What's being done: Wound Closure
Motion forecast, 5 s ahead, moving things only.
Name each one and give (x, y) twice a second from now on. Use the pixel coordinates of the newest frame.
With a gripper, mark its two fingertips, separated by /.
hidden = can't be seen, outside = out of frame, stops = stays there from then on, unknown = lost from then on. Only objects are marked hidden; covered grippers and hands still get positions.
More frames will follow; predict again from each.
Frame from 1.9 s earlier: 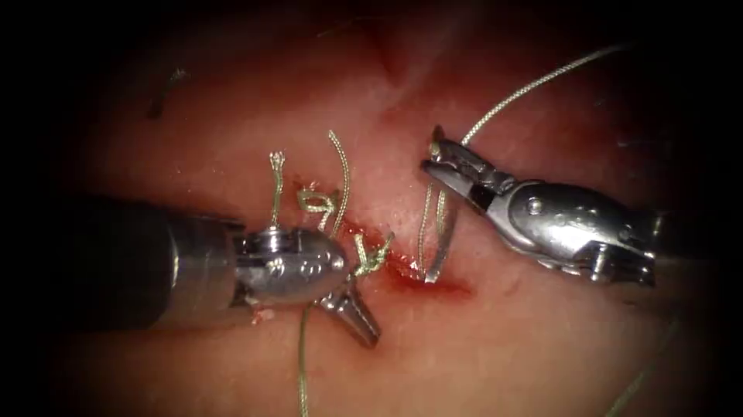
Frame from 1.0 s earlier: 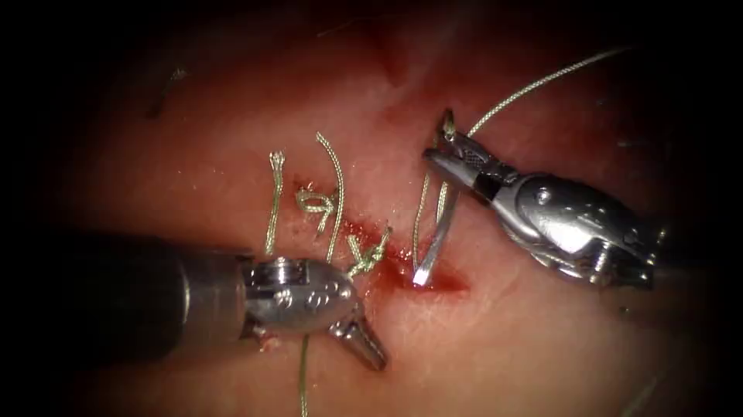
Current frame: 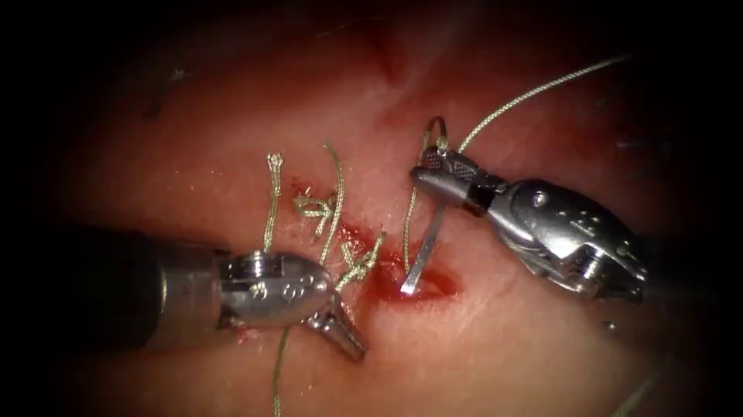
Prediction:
curved suture needle: (435, 220) (428, 222) (421, 224) (416, 225) (425, 215) (392, 278) (375, 307) (418, 276) (423, 268) (414, 276) hidden
long green suture thread: (438, 199) (436, 201) (435, 202) (436, 201) (438, 199) (439, 206) (437, 203) (435, 197) (440, 198) (431, 204) (419, 207)
left gripper: (365, 352)/(358, 360) (357, 353)/(350, 361) (351, 354)/(344, 363) (351, 357)/(344, 365) (354, 358)/(347, 366) (354, 357)/(347, 365) (351, 356)/(344, 364) (365, 297)/(346, 338) (399, 319)/(374, 368) (420, 338)/(401, 372) (406, 282)/(394, 299)
right gripper: (426, 155)/(411, 175) (414, 157)/(402, 176) (402, 161)/(392, 181) (395, 167)/(386, 186) (411, 158)/(398, 175) (367, 242)/(360, 250) (358, 226)/(345, 243) (421, 207)/(407, 254) (488, 245)/(480, 294) (481, 265)/(474, 316) (470, 271)/(461, 327)

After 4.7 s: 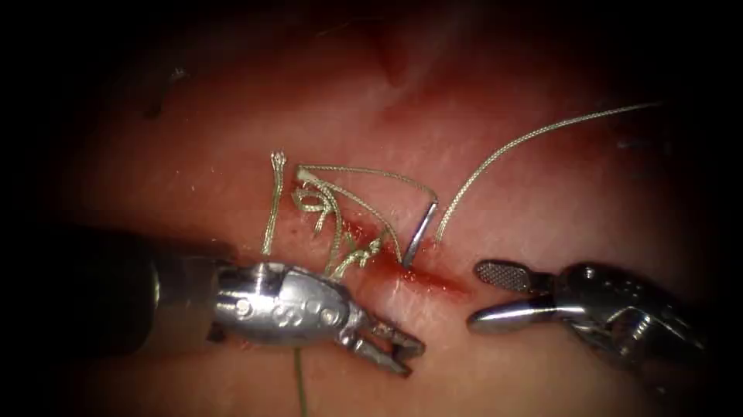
curved suture needle: (405, 284) hidden hidden hidden hidden hidden (168, 23) (186, 29) (214, 44) (235, 53) (244, 58)
long green suture thread: (424, 208) (415, 206) (407, 204) (402, 203) (406, 208) (408, 233) (399, 249) (395, 253) (393, 256) (396, 292) (391, 311)
left gripper: (423, 349)/(409, 372) (392, 224)/(381, 236) (362, 99)/(354, 100) (340, 7)/(334, 0) outside outside (182, 44)/(178, 14) (201, 57)/(197, 21) (238, 85)/(239, 43) (256, 99)/(259, 53) (260, 103)/(262, 58)
right gripper: (475, 269)/(468, 322) (466, 273)/(456, 332) (457, 277)/(443, 342) (436, 277)/(417, 345) (386, 274)/(359, 331) (405, 367)/(394, 391) (440, 375)/(433, 415) (457, 280)/(437, 364) (396, 306)/(387, 339) outside outside

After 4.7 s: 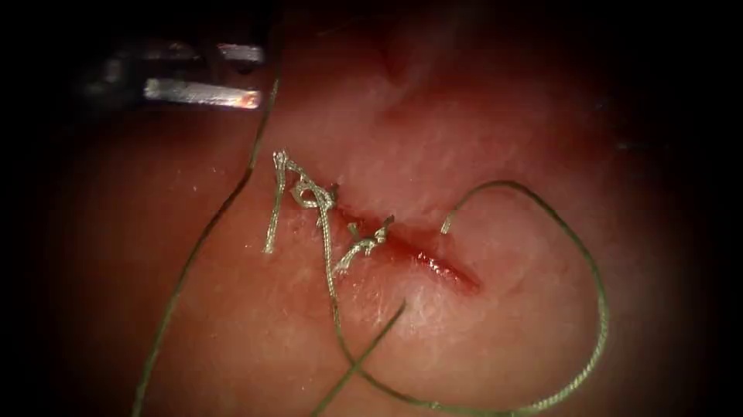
curved suture needle: (241, 56) (246, 59) (250, 63) (253, 69) (251, 67) (251, 69) (250, 69) (245, 64) stops
long green suture thread: (398, 309) (388, 312) (377, 315) (380, 309) (343, 295) (346, 296) (359, 292) (424, 265) (474, 246) (463, 261) (455, 271)
left gripper: (259, 101)/(261, 54) (260, 105)/(262, 60) (261, 109)/(264, 65) (267, 118)/(270, 75) (265, 116)/(268, 73) (267, 118)/(270, 76) (265, 118)/(268, 75) (260, 111)/(262, 69) (255, 106)/(257, 64) stops
right gripper: outside outside (529, 295)/(504, 373) (621, 240)/(622, 248) outside (453, 242)/(423, 311) (368, 303)/(359, 336) outside outside outside (414, 276)/(397, 350)

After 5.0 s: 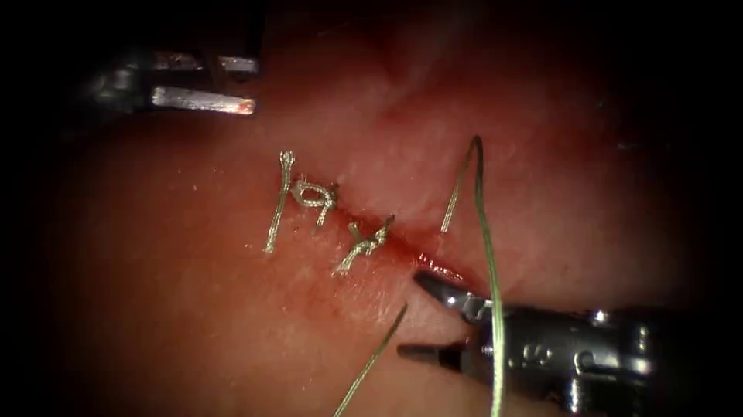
curved suture needle: (241, 60) (240, 61) (239, 62) (237, 62) (228, 55) (218, 53) stops
long green suture thread: (455, 272) (450, 254) (446, 237) (444, 228) (441, 228) (439, 224) (439, 224) (438, 224) (435, 229) (430, 241) (428, 248)
left gripper: (254, 107)/(258, 65) (253, 107)/(256, 65) (251, 107)/(255, 66) (250, 107)/(253, 65) (245, 99)/(247, 59) (238, 93)/(239, 59) (237, 94)/(237, 61) (237, 95)/(237, 61) (236, 94)/(236, 61) (234, 93)/(234, 60) (240, 90)/(240, 60)
right gripper: (414, 276)/(397, 350) outside outside outside outside outside (401, 291)/(385, 368) (378, 299)/(366, 357) (339, 333)/(333, 364) (304, 381)/(302, 396) (299, 397)/(296, 415)

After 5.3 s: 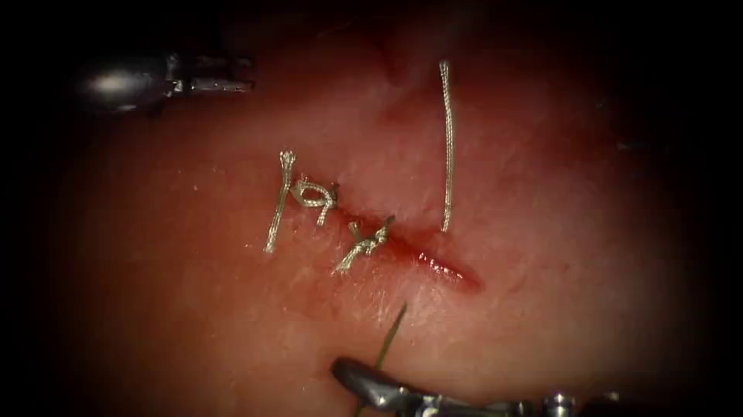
curved suture needle: (226, 60) (308, 81) (331, 100) (343, 107) (351, 111) stops
left gripper: (253, 86)/(252, 63) (359, 116)/(354, 94) (384, 131)/(382, 110) (373, 123)/(350, 67) (363, 137)/(327, 85) (352, 184)/(319, 194) (342, 232)/(310, 304) (352, 328)/(316, 399) (384, 386)/(342, 415) (380, 413)/(348, 415) (349, 415)/(334, 415)
right gripper: (334, 365)/(325, 415) (345, 359)/(337, 415) (347, 356)/(339, 415) (349, 354)/(341, 415) (365, 345)/(355, 412) (402, 324)/(387, 398) (439, 303)/(419, 385) (455, 297)/(432, 379) (463, 296)/(440, 380) stops

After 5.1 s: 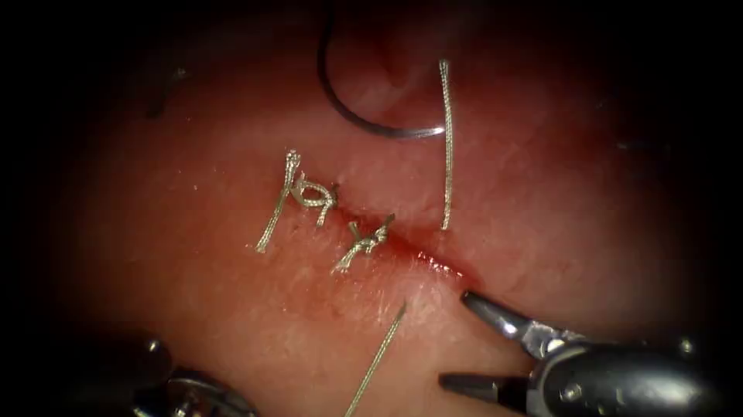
long green suture thread: (427, 248) (418, 261) (411, 273) (403, 285) (396, 296) (387, 306) (379, 316) stops
left gripper: (342, 415)/(331, 415) (385, 402)/(374, 415) (389, 400)/(377, 415) (392, 397)/(381, 413) (397, 380)/(377, 413) (403, 352)/(368, 415) (409, 324)/(359, 415) (376, 312)/(318, 415) (325, 308)/(272, 413) (308, 344)/(256, 415) (288, 346)/(238, 415)
right gripper: (462, 297)/(439, 381) (441, 293)/(418, 378) (402, 304)/(387, 364) (362, 315)/(356, 351) (369, 305)/(367, 328) (406, 281)/(405, 300) (444, 256)/(443, 272) (465, 244)/(464, 259) (483, 234)/(482, 249) (491, 231)/(490, 246) (490, 232)/(489, 247)

